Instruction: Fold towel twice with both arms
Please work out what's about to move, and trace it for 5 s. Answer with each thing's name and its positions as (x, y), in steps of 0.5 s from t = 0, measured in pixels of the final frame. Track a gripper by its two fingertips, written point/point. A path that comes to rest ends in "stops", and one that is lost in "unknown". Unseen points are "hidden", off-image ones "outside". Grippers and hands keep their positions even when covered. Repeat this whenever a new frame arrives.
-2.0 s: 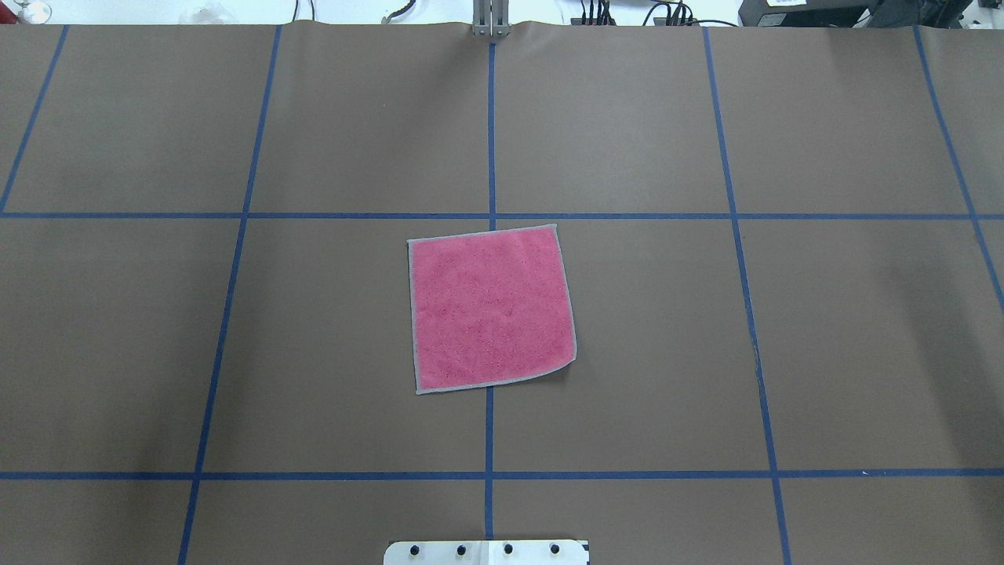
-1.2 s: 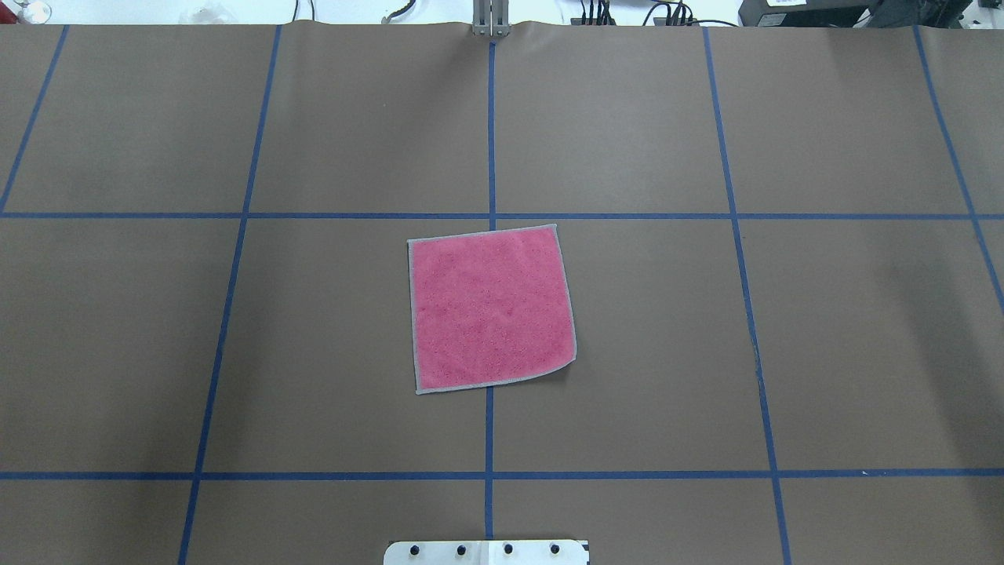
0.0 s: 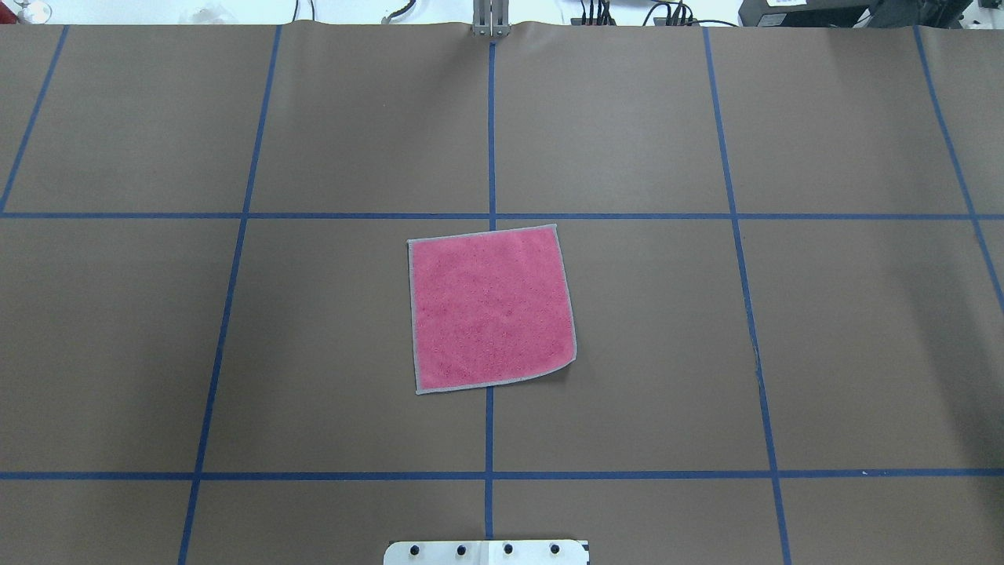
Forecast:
robot's left gripper: outside outside (21, 175)/(73, 177) (158, 215)/(210, 203) (265, 266)/(315, 247) (310, 296)/(360, 276) (326, 313)/(377, 294) (329, 315)/(380, 296) (336, 324)/(384, 306) (387, 347)/(416, 334) (409, 352)/(438, 339)
robot's right gripper: outside outside (849, 205)/(908, 220) (703, 242)/(756, 271) (632, 284)/(675, 325) (566, 321)/(608, 366) (552, 337)/(583, 374) (556, 349)/(578, 375) (564, 357)/(565, 357) stops

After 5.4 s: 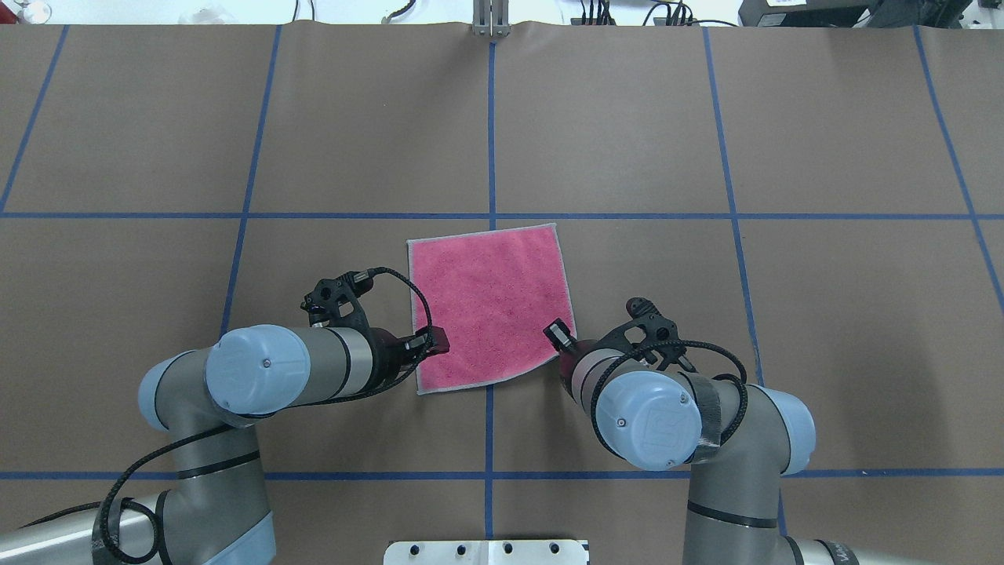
robot's left gripper: (410, 362)/(444, 346) (411, 375)/(448, 359) (412, 387)/(449, 371) (415, 389)/(451, 374) (418, 386)/(451, 372) (420, 386)/(453, 372) (425, 390)/(454, 378) (437, 392)/(465, 379) (451, 391)/(479, 377) (452, 395)/(480, 380) (453, 406)/(485, 390)

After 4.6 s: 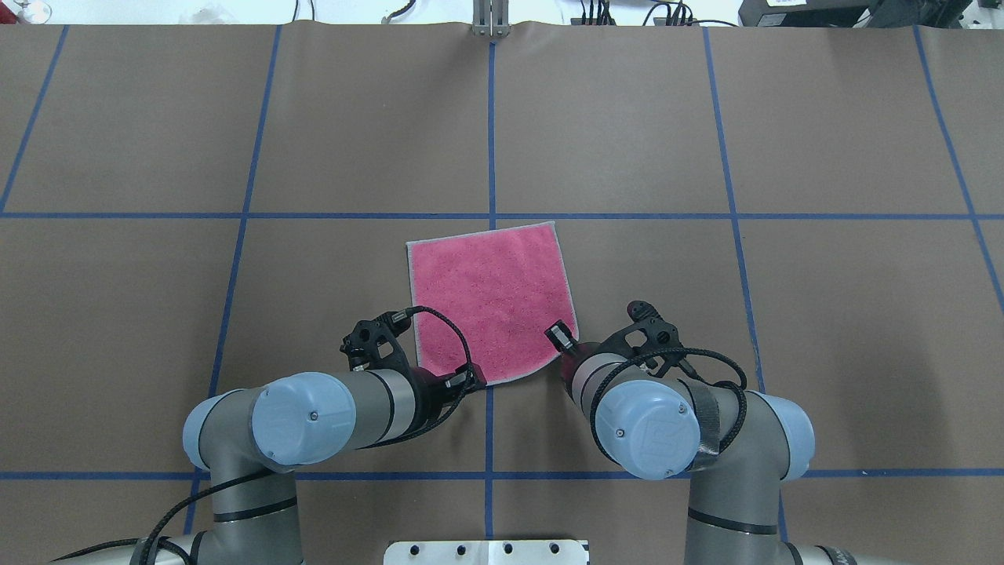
robot's left gripper: (452, 397)/(481, 382) (454, 407)/(486, 391) (454, 404)/(484, 387) (452, 392)/(479, 377) (440, 386)/(467, 371) (440, 385)/(458, 374) (442, 382)/(454, 376) (434, 383)/(449, 375) (421, 387)/(435, 379) (422, 392)/(436, 384) (425, 393)/(437, 387)

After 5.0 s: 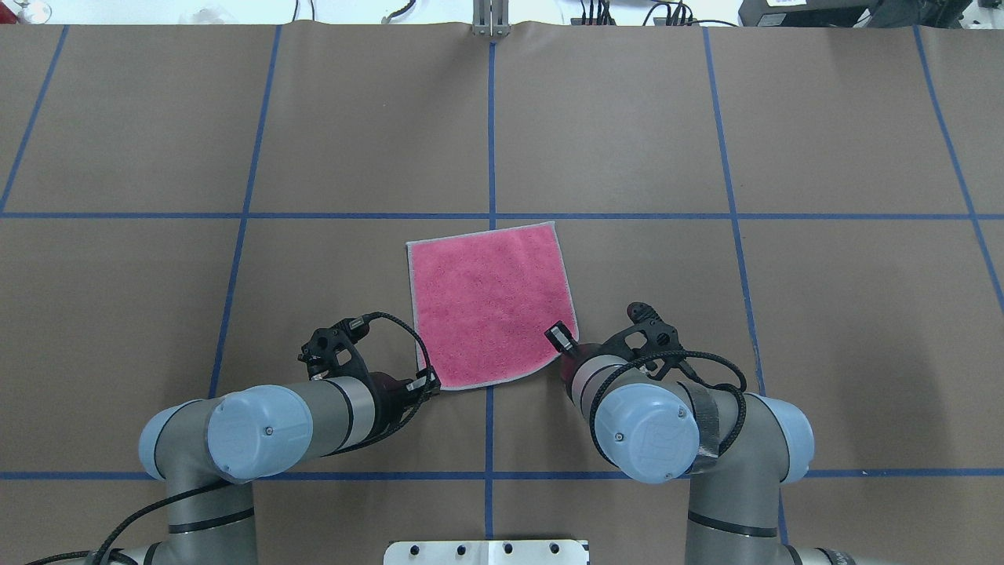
pink and gray towel: (491, 306) (491, 305) (492, 306) (493, 307) (495, 303) (498, 296) (500, 290) (500, 286) (500, 281) stops
robot's left gripper: (425, 393)/(436, 387) (429, 385)/(429, 385) (429, 375)/(429, 375) (426, 352)/(426, 352) (418, 323)/(418, 323) (430, 291)/(430, 291) (429, 273)/(429, 273) (433, 266)/(433, 266) (434, 265)/(434, 265) (431, 267)/(431, 267) (417, 267)/(448, 248)
robot's right gripper: (567, 348)/(567, 348) (566, 348)/(566, 348) (556, 354)/(556, 355) (554, 366)/(554, 367) (574, 331)/(574, 331) (576, 303)/(577, 303) (582, 268)/(582, 268) (575, 247)/(575, 247) (565, 233)/(565, 233) (563, 231)/(564, 232) (554, 213)/(578, 235)

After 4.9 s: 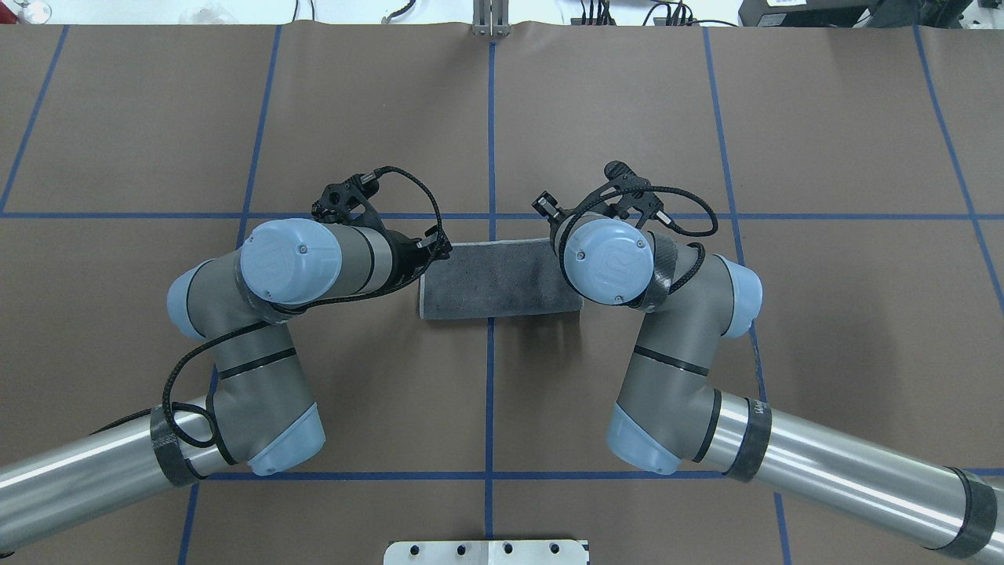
pink and gray towel: (500, 278) (500, 278) (500, 278) (500, 278) (500, 278) (500, 278) (500, 278) (500, 279) (488, 283) (448, 282) (421, 275)
robot's left gripper: (425, 265)/(441, 255) (406, 274)/(454, 247) (397, 300)/(442, 271) (419, 324)/(450, 292) (425, 325)/(450, 295) (422, 326)/(446, 297) (419, 326)/(442, 300) (423, 321)/(436, 305) (420, 311)/(421, 310) (365, 281)/(366, 280) (332, 253)/(333, 252)
robot's right gripper: (557, 217)/(575, 234) (558, 200)/(604, 235) (621, 191)/(675, 213) (644, 187)/(701, 204) (645, 185)/(701, 202) (644, 185)/(700, 202) (643, 184)/(700, 202) (643, 184)/(700, 201) (645, 184)/(701, 202) (668, 184)/(725, 200) (724, 183)/(783, 195)

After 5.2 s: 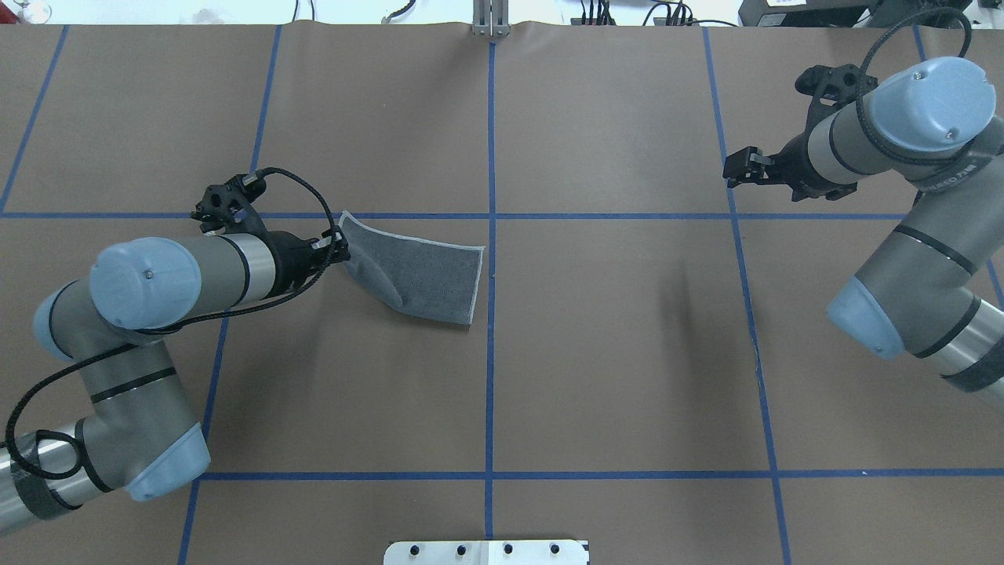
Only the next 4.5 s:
pink and gray towel: (413, 273) (428, 280) (444, 287) (460, 293) stops
robot's left gripper: (343, 254)/(344, 254) (423, 287)/(424, 286) (481, 295)/(481, 295) (481, 294)/(494, 289) (424, 271)/(478, 260) (239, 206)/(291, 211) outside/(52, 166) outside outside outside
robot's right gripper: (731, 182)/(790, 195) (747, 181)/(806, 192) (748, 180)/(808, 191) (747, 180)/(806, 191) (770, 174)/(830, 183) (920, 181)/(984, 178) outside outside outside outside

